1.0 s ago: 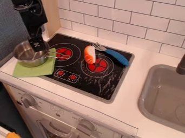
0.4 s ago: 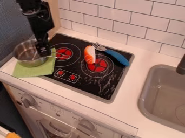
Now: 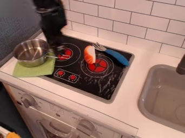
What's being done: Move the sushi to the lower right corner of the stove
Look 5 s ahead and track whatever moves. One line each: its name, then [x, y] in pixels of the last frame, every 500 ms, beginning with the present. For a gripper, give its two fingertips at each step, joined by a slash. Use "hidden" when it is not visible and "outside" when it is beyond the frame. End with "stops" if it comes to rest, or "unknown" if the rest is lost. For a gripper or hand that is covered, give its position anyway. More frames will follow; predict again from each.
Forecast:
orange and white toy sushi: [90, 54] [90, 54] [90, 54] [90, 54] [91, 55] [92, 55] [94, 58] [93, 52] [87, 54] [91, 68] [98, 81]
black robot gripper: [51, 47]/[60, 55] [60, 37]/[78, 44] [67, 41]/[90, 47] [77, 53]/[99, 56] [81, 58]/[101, 59] [84, 59]/[99, 61] [86, 61]/[100, 63] [85, 56]/[101, 58] [79, 57]/[96, 59] [83, 70]/[99, 74] [90, 83]/[106, 88]

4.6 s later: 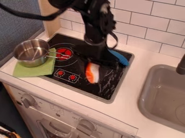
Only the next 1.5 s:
orange and white toy sushi: [93, 72] [100, 84] [104, 90] [106, 90]
black robot gripper: [86, 74]/[101, 78] [92, 85]/[108, 90] [95, 91]/[112, 97] [94, 90]/[115, 98]

